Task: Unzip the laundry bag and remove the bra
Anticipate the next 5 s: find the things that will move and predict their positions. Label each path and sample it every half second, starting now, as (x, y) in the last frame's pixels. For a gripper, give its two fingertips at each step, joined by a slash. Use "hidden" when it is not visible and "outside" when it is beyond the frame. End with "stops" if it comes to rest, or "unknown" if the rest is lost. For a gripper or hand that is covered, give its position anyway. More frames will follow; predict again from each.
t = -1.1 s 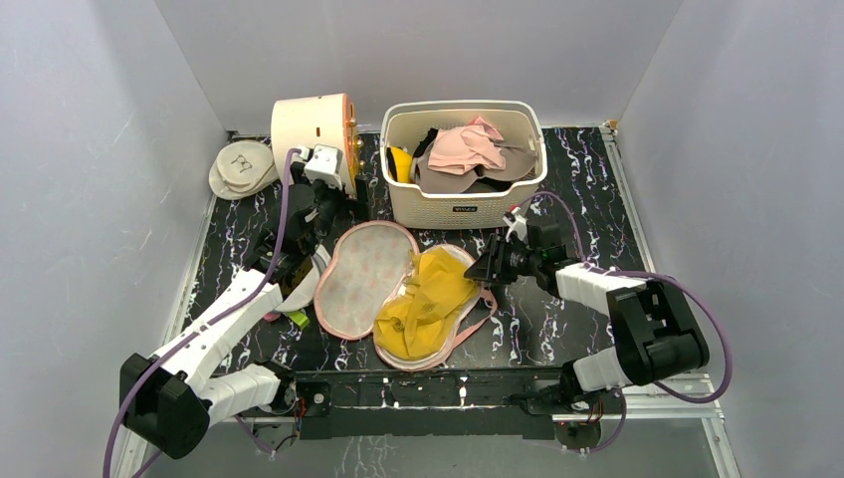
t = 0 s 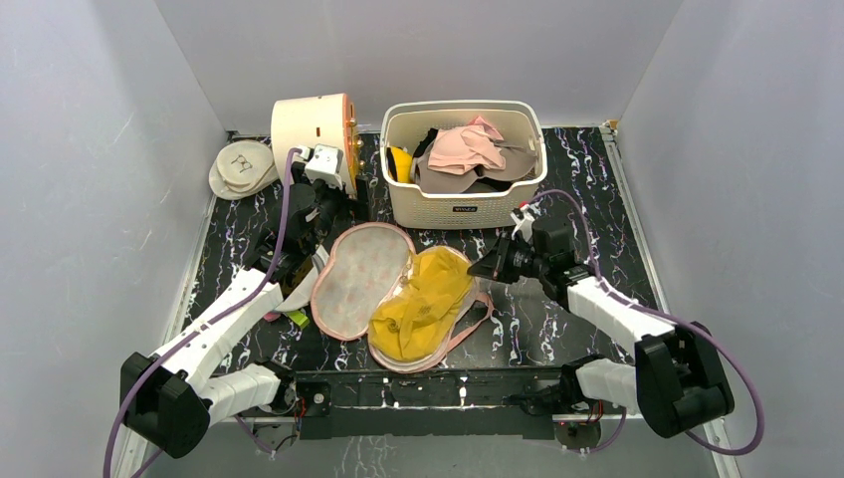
yellow bra: (421, 305) (439, 233) (428, 167) (403, 124) (394, 102) (425, 147) (440, 144) (445, 147) stops
robot's left gripper: (331, 176)/(371, 185) (323, 176)/(363, 182) (315, 175)/(356, 179) (315, 175)/(356, 179) (315, 175)/(356, 179) (315, 174)/(356, 178) (316, 175)/(357, 179) (318, 176)/(359, 179) (324, 181)/(364, 185) (363, 211)/(399, 226) (334, 241)/(368, 253)
robot's right gripper: (469, 270)/(469, 270) (463, 178)/(463, 178) (441, 95)/(441, 95) (399, 56)/(399, 56) (412, 38)/(412, 38) (458, 131)/(458, 131) (495, 136)/(495, 136) (500, 151)/(503, 153) (478, 177)/(500, 173) (460, 258)/(481, 248) (459, 257)/(480, 243)

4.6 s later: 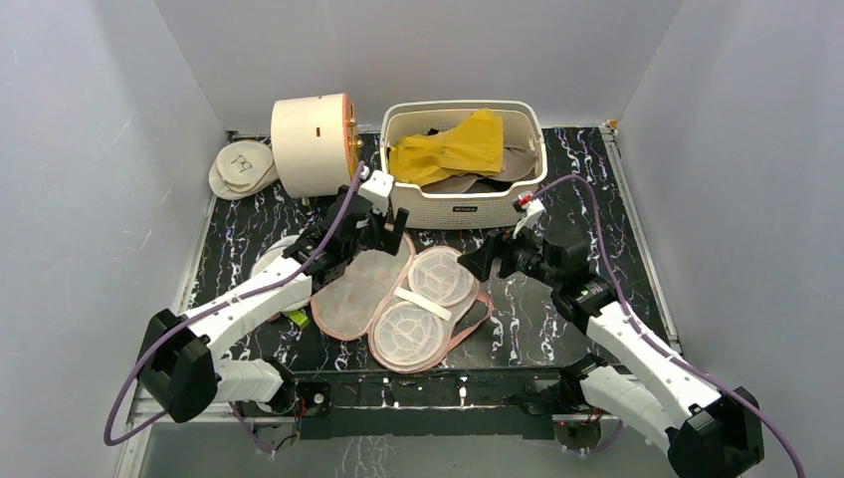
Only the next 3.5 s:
pink mesh laundry bag: (398, 296) (398, 296) (398, 296) (398, 296) (396, 288) (410, 299) (415, 310) (417, 308)
robot's left gripper: (363, 213)/(398, 228) (334, 243)/(366, 254) (327, 250)/(356, 258) (347, 257)/(355, 259) (351, 236)/(351, 236) (415, 273)/(415, 273) (441, 292)/(441, 292) (411, 271)/(446, 281)
robot's right gripper: (460, 258)/(481, 247) (459, 257)/(480, 243) (461, 259)/(482, 244) (462, 261)/(483, 246) (468, 258)/(490, 243) (478, 240)/(503, 227) (483, 238)/(511, 225) (484, 241)/(513, 230)

